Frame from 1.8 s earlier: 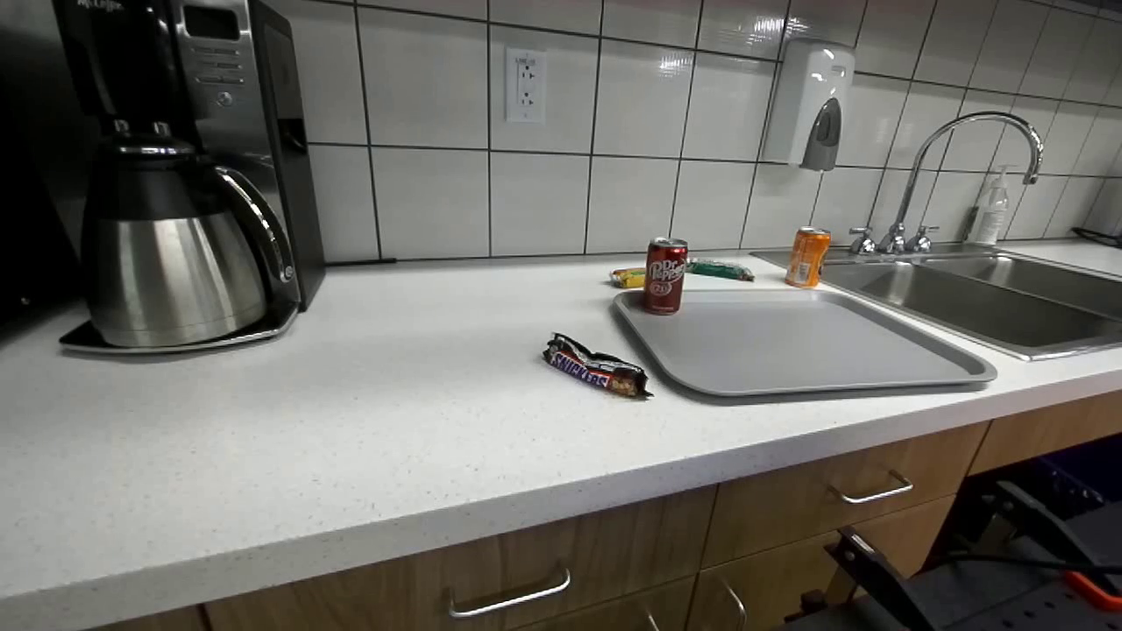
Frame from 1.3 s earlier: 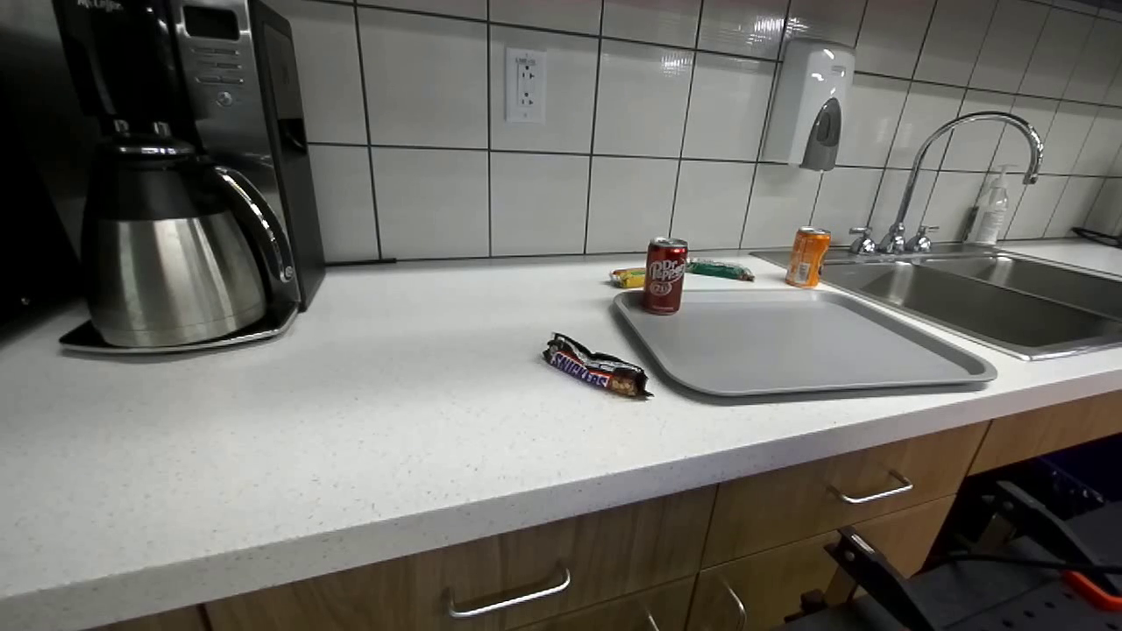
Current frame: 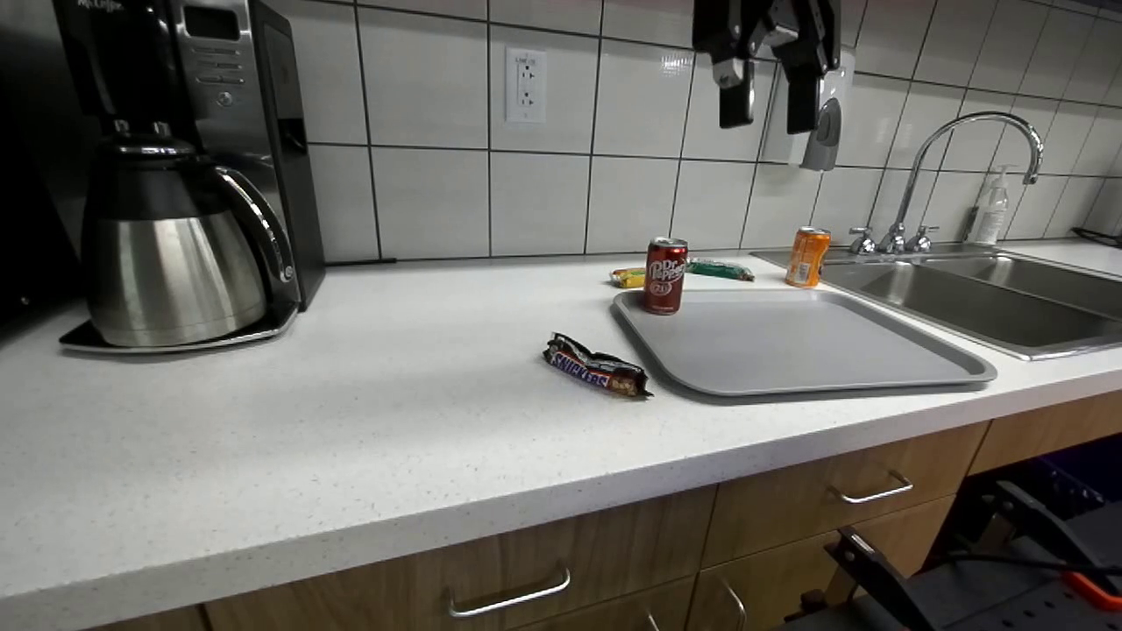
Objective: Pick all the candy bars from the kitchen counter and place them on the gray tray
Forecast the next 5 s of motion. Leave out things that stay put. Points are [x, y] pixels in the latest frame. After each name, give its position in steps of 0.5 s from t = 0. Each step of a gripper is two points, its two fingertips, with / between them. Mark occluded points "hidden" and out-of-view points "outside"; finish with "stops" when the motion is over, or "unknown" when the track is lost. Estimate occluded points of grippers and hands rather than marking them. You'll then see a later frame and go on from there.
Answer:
brown Snickers candy bar: [596, 366] [596, 366] [596, 366] [596, 366] [597, 367] [598, 368] [599, 369] [607, 351] [621, 321] [634, 290] [667, 261]
gripper: [795, 133]/[740, 128] [740, 195]/[687, 203] [700, 251]/[651, 271] [667, 298]/[616, 321] [644, 321]/[589, 348] [634, 345]/[579, 375] [620, 361]/[584, 380] [611, 366]/[593, 376] [608, 341]/[591, 349] [637, 294]/[618, 301] [680, 261]/[661, 266]

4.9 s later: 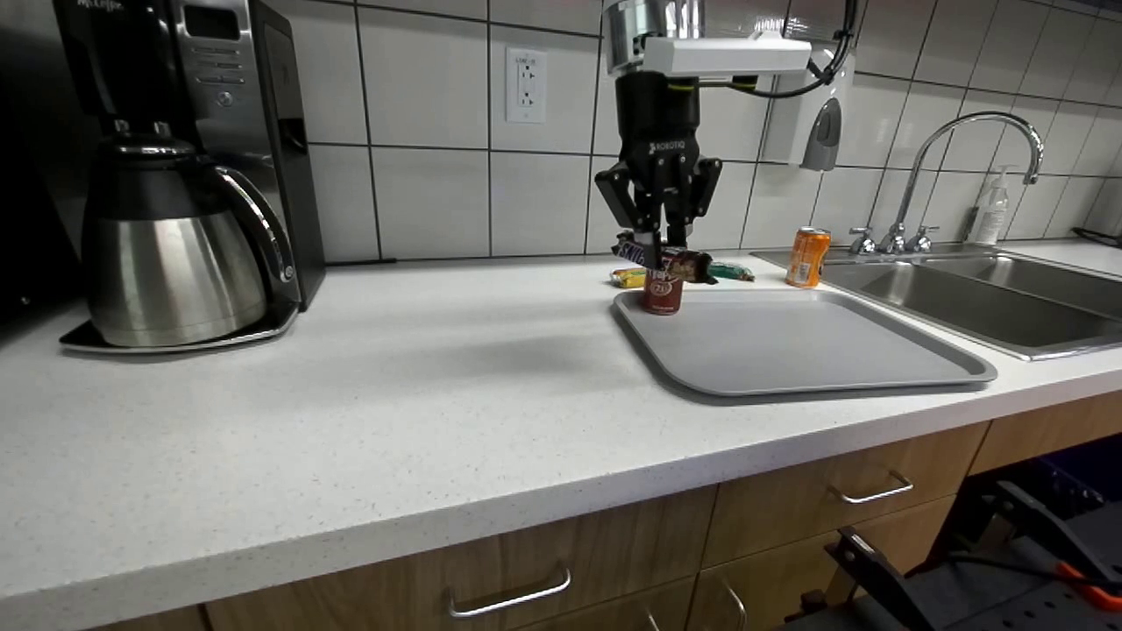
brown Snickers candy bar: [663, 259] [695, 272] [701, 303] [703, 328] [704, 343] stops
gripper: [674, 262]/[655, 267] [706, 275]/[687, 280] [714, 306]/[694, 312] [712, 332]/[693, 338] [720, 336]/[692, 344] [733, 310]/[672, 327] [732, 271]/[667, 283] [729, 230]/[660, 237] [724, 198]/[655, 199] [724, 201]/[657, 200] [719, 210]/[656, 208]

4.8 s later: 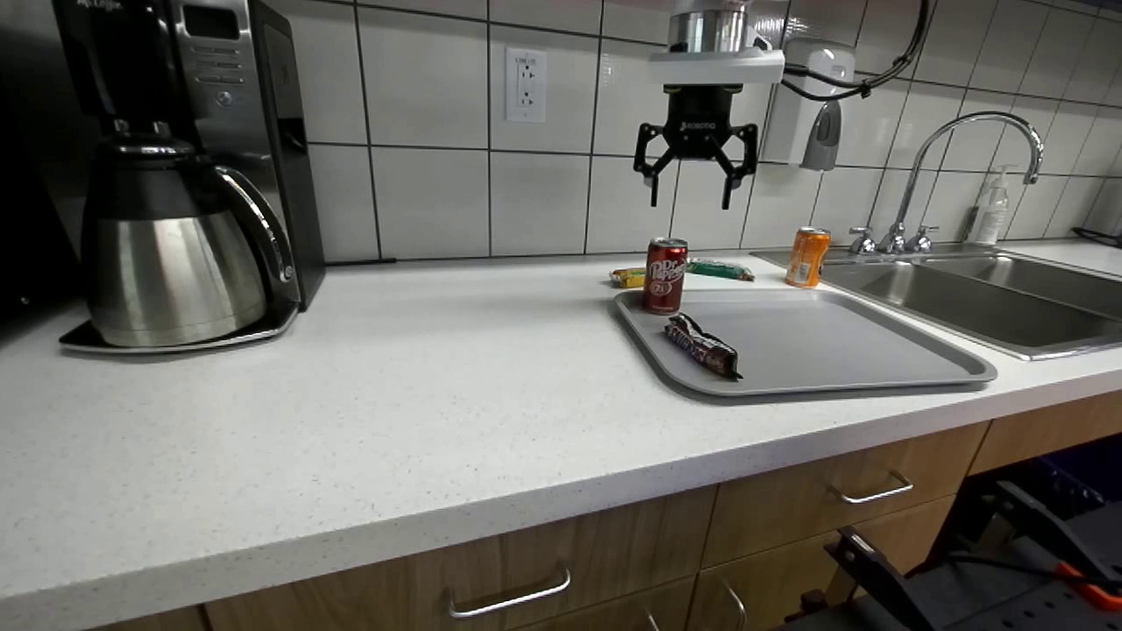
yellow candy bar: [642, 277] [642, 277] [642, 277] [642, 277] [642, 277] [642, 277] [642, 277] [644, 278] [646, 278] [647, 272] [653, 251]
gripper: [721, 208]/[656, 206] [713, 213]/[652, 211] [698, 227]/[642, 222] [683, 241]/[631, 235] [672, 255]/[624, 247] [665, 274]/[621, 265] [661, 279]/[618, 270] [662, 281]/[621, 273] [651, 281]/[631, 277] [650, 278]/[631, 274] [656, 253]/[636, 249]

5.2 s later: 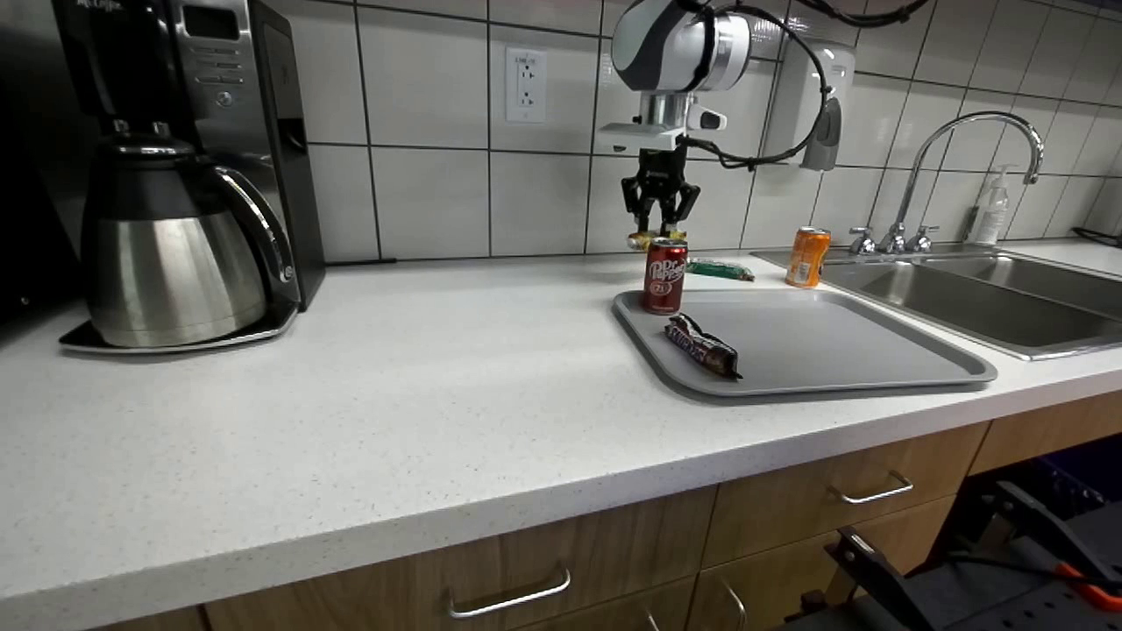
yellow candy bar: [657, 240] [679, 241] [700, 241] [721, 243] [734, 261] [746, 279] [754, 294] [756, 306] [757, 315] stops
gripper: [663, 244]/[643, 240] [688, 228]/[666, 225] [712, 230]/[688, 227] [731, 248]/[706, 246] [742, 269]/[716, 268] [757, 284]/[729, 284] [766, 299]/[737, 298] [766, 309]/[738, 308] [781, 301]/[729, 299] [791, 276]/[727, 273] [799, 254]/[736, 249]

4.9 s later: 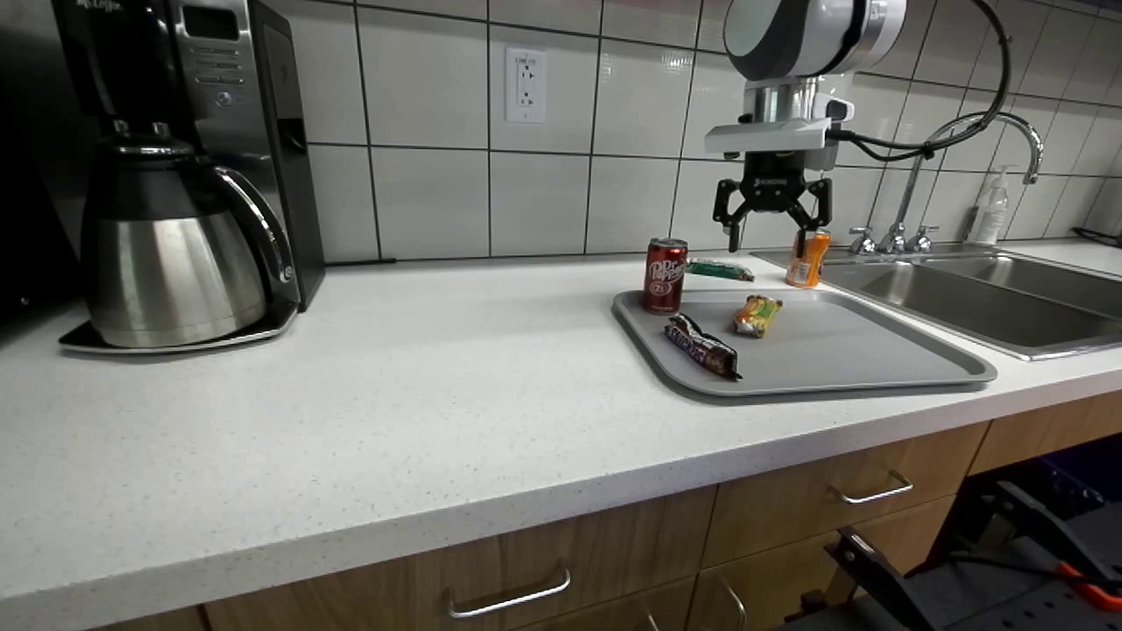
gripper: [798, 256]/[736, 252] [798, 245]/[736, 241] [798, 245]/[736, 241] [798, 246]/[736, 242] [798, 247]/[739, 240] [789, 247]/[739, 237] [757, 247]/[718, 234] [732, 248]/[704, 232] [724, 254]/[704, 237] [726, 263]/[711, 247] [731, 269]/[718, 253]

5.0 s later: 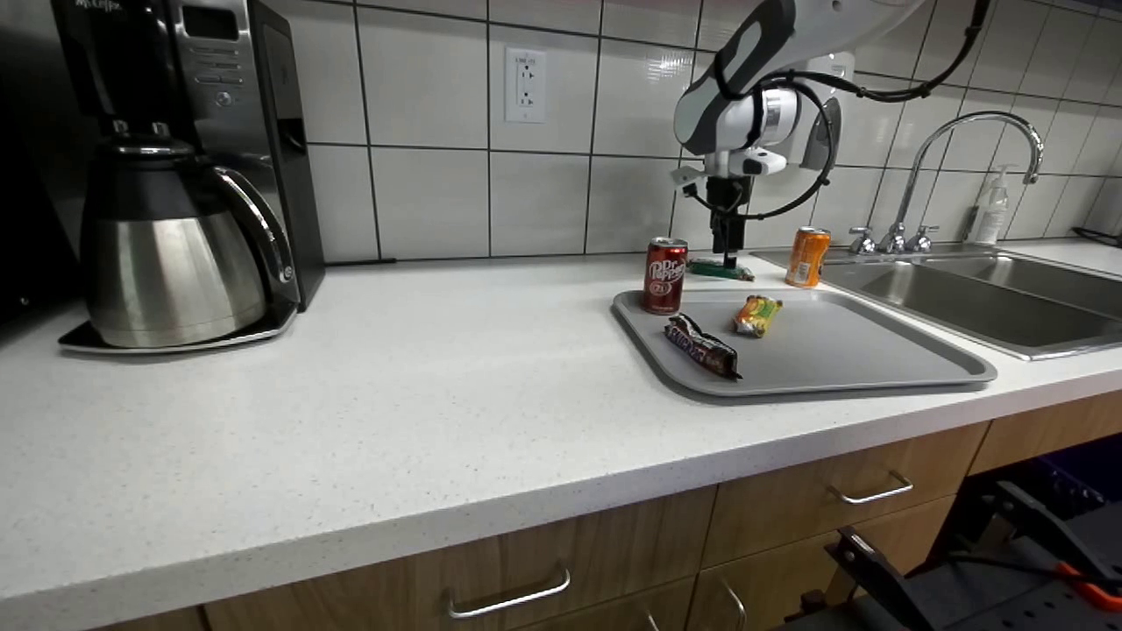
green candy bar: [719, 270] [719, 270] [719, 270] [719, 268] [717, 265] [721, 247] [731, 238] [743, 235] [761, 242] [780, 252] [799, 261]
gripper: [731, 269]/[718, 253] [733, 271]/[720, 256] [731, 272]/[721, 260] [727, 271]/[722, 265] [726, 267]/[720, 261] [729, 249]/[722, 243] [740, 242]/[730, 236] [753, 239]/[741, 233] [772, 245]/[757, 239] [789, 253]/[771, 247] [816, 263]/[796, 256]

